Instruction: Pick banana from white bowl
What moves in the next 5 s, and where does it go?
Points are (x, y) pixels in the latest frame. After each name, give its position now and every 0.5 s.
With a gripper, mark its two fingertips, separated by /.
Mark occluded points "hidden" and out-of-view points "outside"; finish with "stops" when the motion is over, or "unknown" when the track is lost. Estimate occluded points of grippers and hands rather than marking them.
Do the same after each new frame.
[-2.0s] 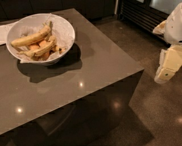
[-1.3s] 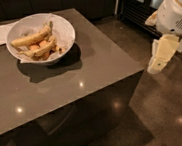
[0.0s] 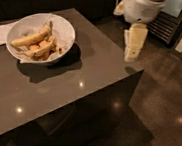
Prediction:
robot gripper: (128, 60)/(114, 14) (127, 60)/(114, 13) (117, 56)/(103, 11) (108, 50)/(90, 9) (103, 48)/(84, 8) (95, 44)/(73, 5) (84, 39)/(57, 2) (79, 38)/(49, 3) (73, 42)/(42, 9) (68, 44)/(42, 18) (65, 46)/(42, 24)

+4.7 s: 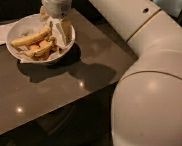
yellow banana with brown streaks: (41, 49) (41, 49) (41, 49) (41, 49) (41, 49) (41, 49) (41, 49) (41, 49) (42, 48) (43, 47) (43, 44)
robot gripper: (66, 45)/(42, 21) (64, 46)/(42, 25) (62, 48)/(43, 29) (60, 48)/(42, 31) (57, 50)/(42, 35) (56, 51)/(41, 37) (55, 52)/(41, 39) (56, 53)/(42, 41) (54, 52)/(44, 42) (53, 50)/(46, 42) (53, 48)/(47, 39)

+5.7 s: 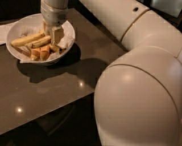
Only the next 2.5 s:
yellow banana with brown streaks: (44, 40) (44, 37) (47, 36) (57, 39) (67, 44) (73, 47)
robot gripper: (53, 45)/(47, 36) (53, 42)/(47, 33) (56, 42)/(50, 32) (64, 46)/(60, 35) (73, 52)/(69, 39) (80, 55)/(76, 42)

